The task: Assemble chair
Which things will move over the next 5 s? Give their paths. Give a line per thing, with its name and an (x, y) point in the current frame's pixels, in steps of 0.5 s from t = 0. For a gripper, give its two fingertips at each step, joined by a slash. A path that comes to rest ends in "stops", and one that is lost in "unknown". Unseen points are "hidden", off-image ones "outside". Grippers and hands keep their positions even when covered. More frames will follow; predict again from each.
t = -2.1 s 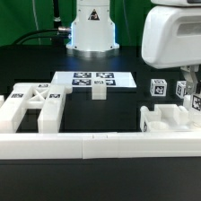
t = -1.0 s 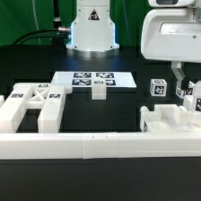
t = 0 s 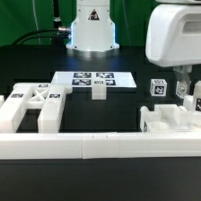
gripper: (192, 93)/outside (198, 94)/outside outside (199, 92)/outside (197, 92)/outside (197, 91)/outside (192, 89)/outside (186, 90)/outside (186, 94)/outside (190, 95)/outside (199, 94)/outside

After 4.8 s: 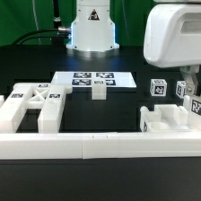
gripper: (198, 94)/outside (199, 94)/outside (197, 93)/outside (197, 92)/outside (191, 91)/outside (188, 93)/outside (189, 98)/outside (191, 99)/outside (199, 98)/outside (197, 97)/outside (198, 95)/outside

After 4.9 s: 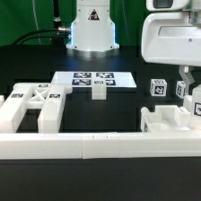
white chair seat: (175, 122) (175, 122) (175, 122) (175, 122) (174, 122) (173, 122) (171, 122) (167, 122) stops
white chair leg: (199, 108) (199, 108) (199, 108) (199, 108) (199, 108) (199, 108) (196, 108) (192, 107) stops
gripper: (198, 95)/outside (192, 94)/outside (186, 97)/outside (191, 99)/outside (197, 98)/outside (198, 98)/outside (191, 96)/outside (183, 95)/outside (149, 65)/(194, 66) (151, 69)/(195, 69) (92, 79)/(129, 78)

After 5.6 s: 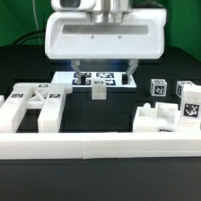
white chair leg: (99, 89) (99, 89) (99, 89) (99, 89) hidden hidden hidden (107, 76) (107, 77) (114, 80) (118, 81)
gripper: (85, 85)/(121, 85) (85, 88)/(118, 88) (90, 87)/(121, 86) (83, 80)/(115, 79) (84, 83)/(114, 82) (82, 89)/(112, 88) (89, 90)/(107, 90) (98, 79)/(112, 79) (99, 76)/(114, 76) (109, 76)/(124, 75) (114, 74)/(131, 73)

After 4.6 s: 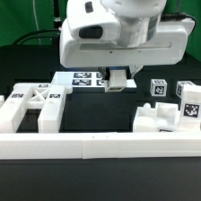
white chair leg: (116, 81) (119, 81) (123, 83) (127, 85) (139, 84) (149, 88) (150, 94) (149, 99) (150, 101) stops
gripper: (108, 76)/(124, 76) (113, 76)/(130, 75) (117, 69)/(135, 69) (122, 66)/(141, 66) (128, 67)/(147, 67) (140, 70)/(159, 70) (142, 78)/(160, 78) (141, 86)/(159, 86) (133, 86)/(166, 86) (122, 74)/(165, 75) (125, 81)/(167, 80)

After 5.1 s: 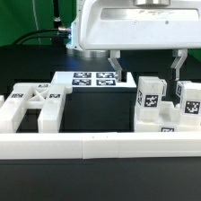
white chair seat: (167, 120) (167, 120) (167, 120) (171, 120) (172, 120) (172, 120) (172, 120) (172, 120) (172, 120) (171, 120) (173, 119)
white chair leg: (192, 105) (192, 105) (192, 104) (196, 104) (198, 103) (198, 103) (198, 103) (198, 103) (197, 103) (196, 103) (198, 102)
white chair leg: (150, 101) (149, 101) (149, 101) (152, 101) (154, 101) stops
gripper: (127, 81)/(169, 80) (129, 88)/(169, 86) (140, 87)/(158, 86) (144, 87)/(163, 88) (150, 87)/(165, 89) (145, 86)/(173, 90) (138, 86)/(181, 88) (136, 89)/(178, 87) (136, 90)/(172, 87) (146, 89)/(164, 88) (149, 89)/(167, 90)

